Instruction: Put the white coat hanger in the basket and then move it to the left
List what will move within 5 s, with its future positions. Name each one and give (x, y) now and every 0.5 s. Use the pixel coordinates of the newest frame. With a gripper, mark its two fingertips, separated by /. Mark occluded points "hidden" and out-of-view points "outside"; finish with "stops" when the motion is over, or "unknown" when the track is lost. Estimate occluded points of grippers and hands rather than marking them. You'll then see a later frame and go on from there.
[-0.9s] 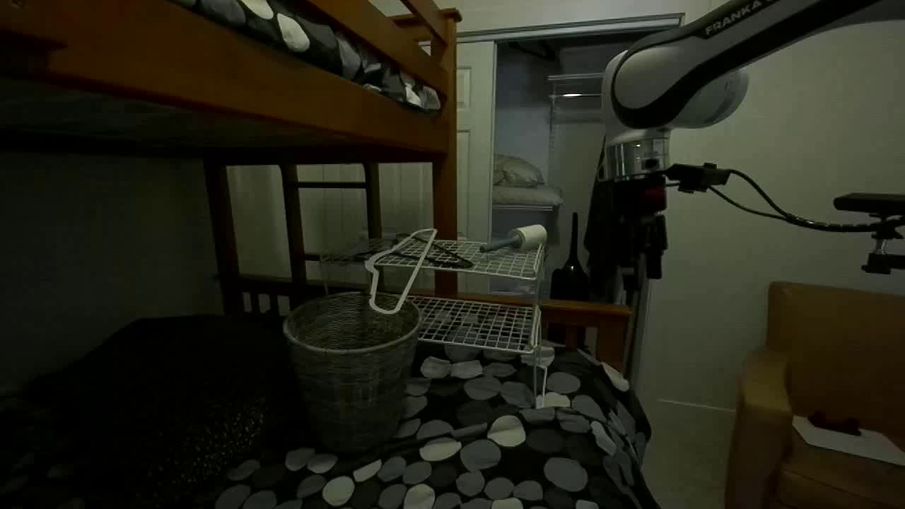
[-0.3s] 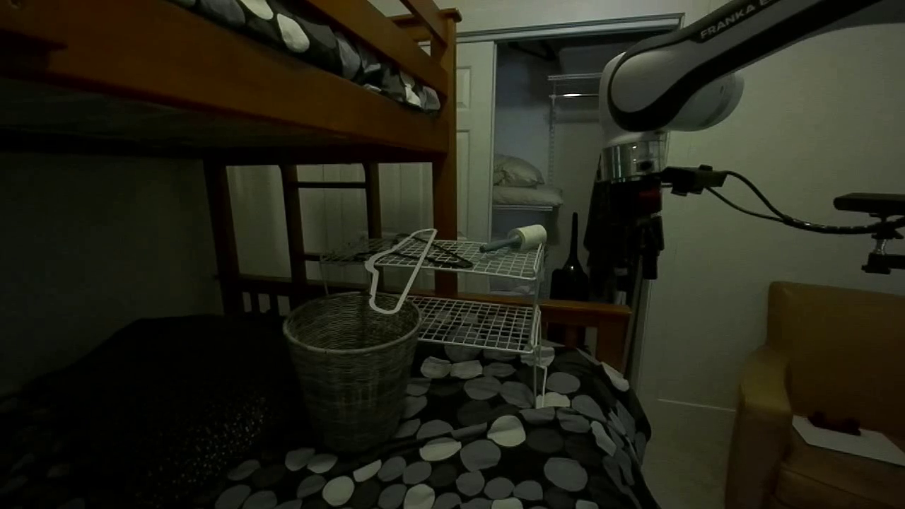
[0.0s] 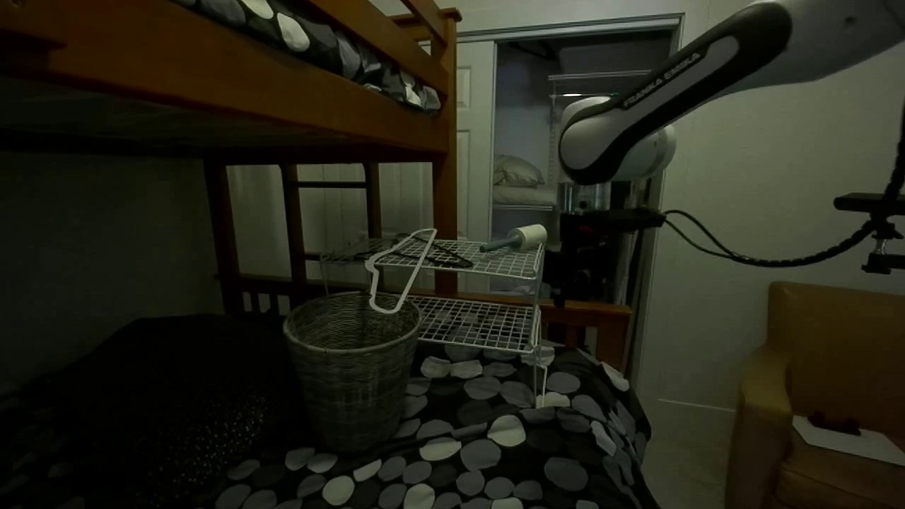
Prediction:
white coat hanger: (399, 270) (399, 270) (399, 270) (400, 269) (400, 268) (398, 271) (391, 287) (384, 303) (377, 317) (366, 330) (379, 331)
woven wicker basket: (353, 368) (353, 368) (353, 368) (353, 368) (353, 368) (354, 368) (356, 368) (359, 368) (354, 368) (330, 377) (316, 406)
gripper: (597, 296)/(564, 306) (565, 307)/(532, 315) (534, 293)/(497, 296) (468, 279)/(432, 277) (463, 278)/(428, 276) (455, 297)/(418, 291) (441, 330)/(404, 316) (430, 368)/(405, 356) (414, 362)/(409, 359) (396, 364)/(390, 362) (408, 355)/(401, 353)

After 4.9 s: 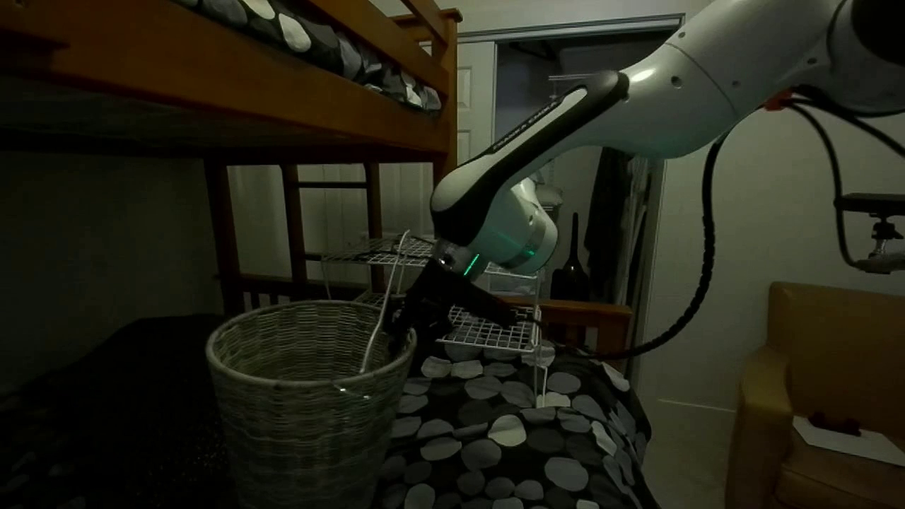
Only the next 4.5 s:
white coat hanger: (378, 331) (385, 335) (392, 339) (403, 347) (423, 386) (418, 444) (400, 465) (381, 471) stops
woven wicker basket: (311, 406) (349, 405) (387, 404) (429, 409) (493, 448) (541, 489) (524, 497) (495, 498) stops
gripper: (396, 357)/(389, 354) (491, 312)/(484, 311) (502, 289)/(496, 288) (476, 336)/(471, 336) (500, 374)/(498, 375) (500, 441)/(501, 443) (490, 452)/(491, 455) (459, 442)/(459, 446) (456, 416)/(453, 428) (468, 343)/(468, 350)

